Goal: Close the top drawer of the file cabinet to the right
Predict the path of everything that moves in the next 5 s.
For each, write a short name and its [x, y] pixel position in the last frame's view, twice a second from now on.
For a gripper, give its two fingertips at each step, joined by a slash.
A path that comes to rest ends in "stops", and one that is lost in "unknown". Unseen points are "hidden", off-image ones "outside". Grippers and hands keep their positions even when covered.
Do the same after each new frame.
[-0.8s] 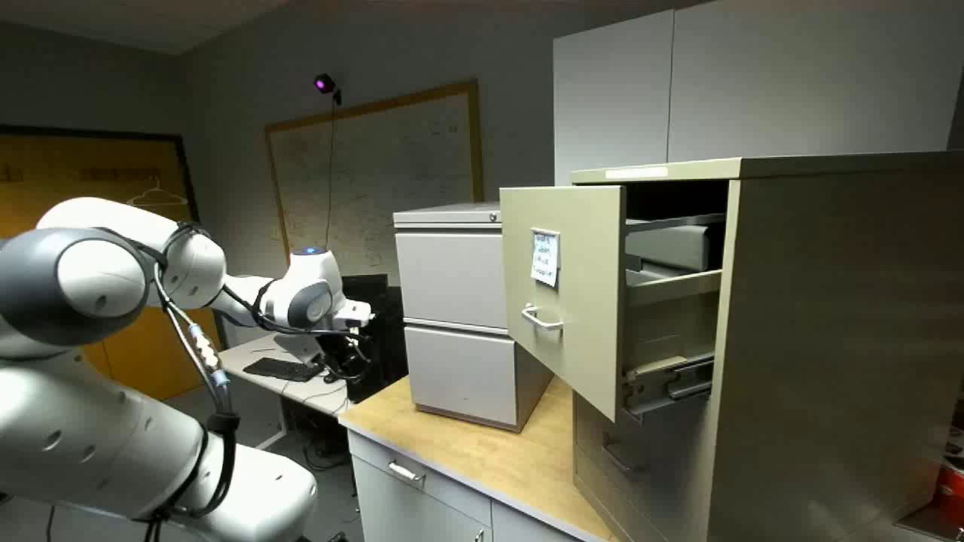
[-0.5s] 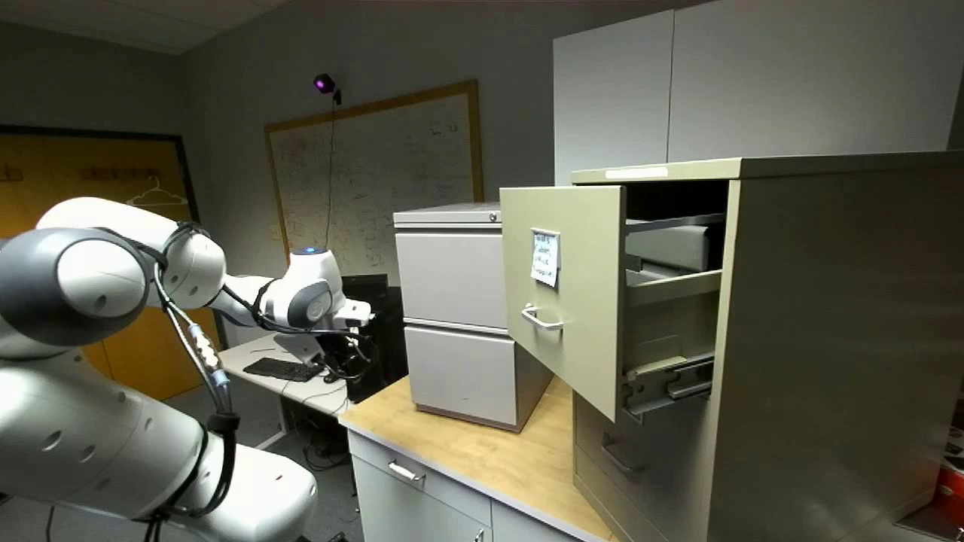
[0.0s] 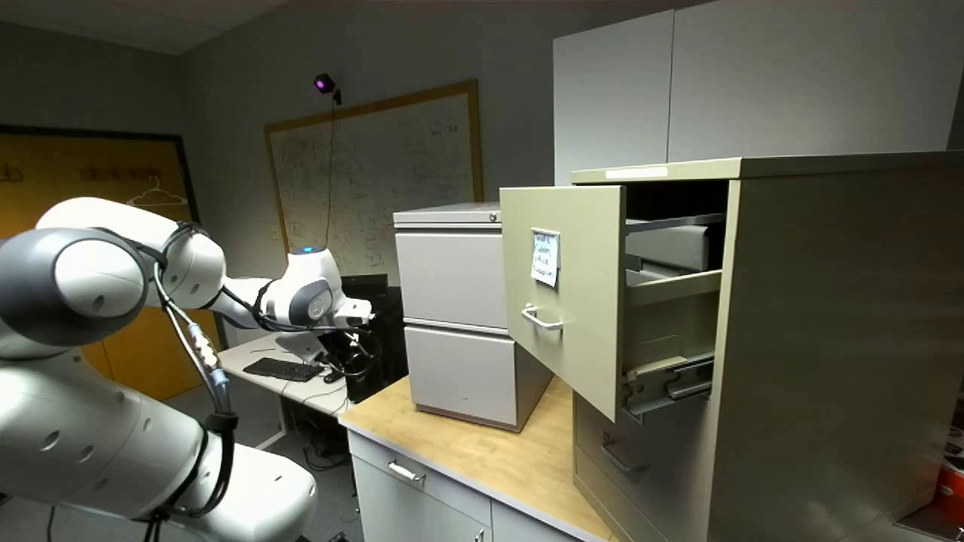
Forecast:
beige file cabinet drawer with paper label: [597, 292] [597, 292] [597, 292] [597, 292] [597, 292] [597, 292] [597, 292] [597, 292] [607, 289] [622, 287] [648, 283]
gripper: [359, 385]/[338, 372] [374, 364]/[355, 354] [384, 327]/[378, 323] [406, 296]/[406, 296] [441, 271]/[440, 271] [465, 260]/[465, 260] [483, 262]/[483, 261] [503, 269]/[502, 268] [518, 267]/[518, 267] [532, 265]/[531, 265] [556, 262]/[556, 262]

